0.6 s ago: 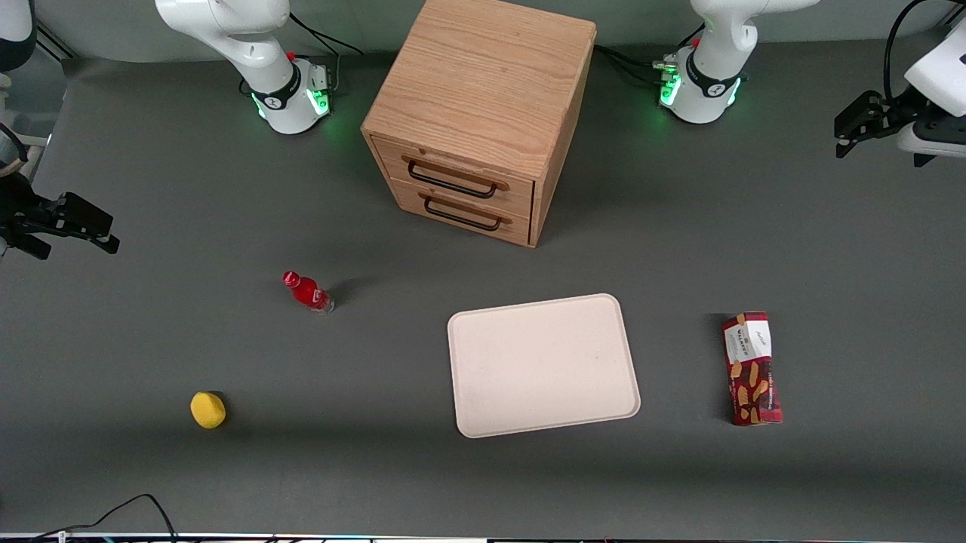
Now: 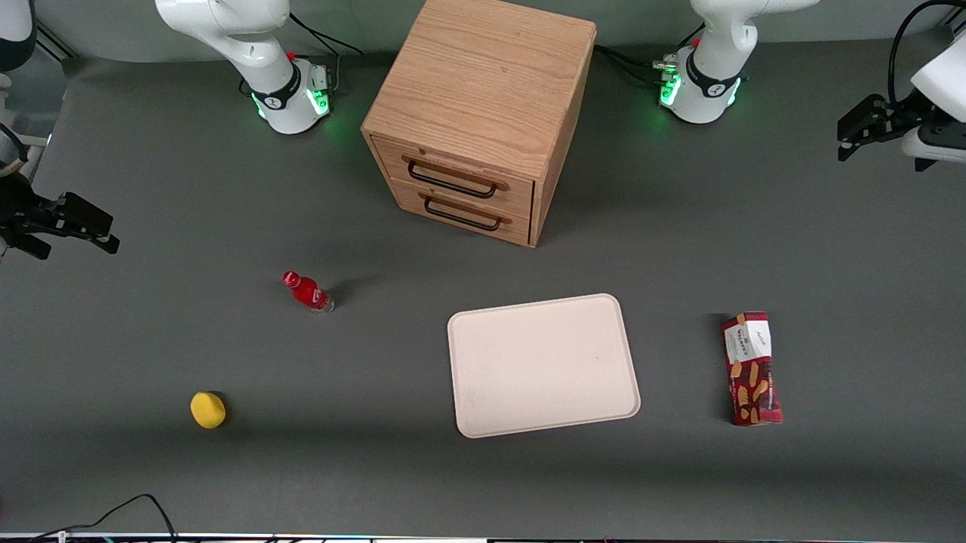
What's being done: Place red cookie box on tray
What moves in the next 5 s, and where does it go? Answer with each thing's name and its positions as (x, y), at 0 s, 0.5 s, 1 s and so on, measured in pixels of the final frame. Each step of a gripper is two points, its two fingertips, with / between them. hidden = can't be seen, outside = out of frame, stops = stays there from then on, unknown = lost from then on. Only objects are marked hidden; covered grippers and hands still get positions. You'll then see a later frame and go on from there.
red cookie box: (752, 368) (752, 368) (752, 368) (752, 368) (753, 369) (748, 363) (729, 347) (644, 330) (635, 338) (626, 345) (616, 353)
right gripper: (839, 145)/(841, 160) (813, 235)/(815, 250) (783, 318)/(787, 334) (753, 358)/(763, 369) (744, 367)/(768, 369) (733, 364)/(764, 362) (714, 351)/(746, 345) (625, 338)/(660, 330) (629, 340)/(662, 334) (634, 343)/(665, 337) (638, 345)/(667, 341)

